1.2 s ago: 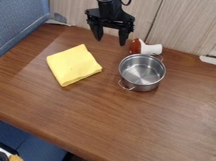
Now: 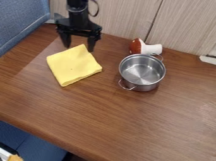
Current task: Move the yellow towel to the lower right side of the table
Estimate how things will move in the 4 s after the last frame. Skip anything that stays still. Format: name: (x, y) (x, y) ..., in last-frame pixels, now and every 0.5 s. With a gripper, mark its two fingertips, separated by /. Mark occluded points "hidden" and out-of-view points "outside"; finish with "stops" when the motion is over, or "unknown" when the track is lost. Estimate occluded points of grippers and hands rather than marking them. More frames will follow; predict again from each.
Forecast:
yellow towel: (73, 65) (73, 64) (73, 64) (76, 76) (82, 95) (95, 121) (112, 132) (128, 133) (129, 134)
black robot gripper: (67, 48)/(90, 52) (59, 57)/(82, 59) (51, 66)/(73, 67) (54, 75)/(75, 79) (59, 91)/(81, 97) (72, 110)/(94, 123) (89, 118)/(110, 134) (104, 117)/(126, 133) (104, 109)/(126, 126)

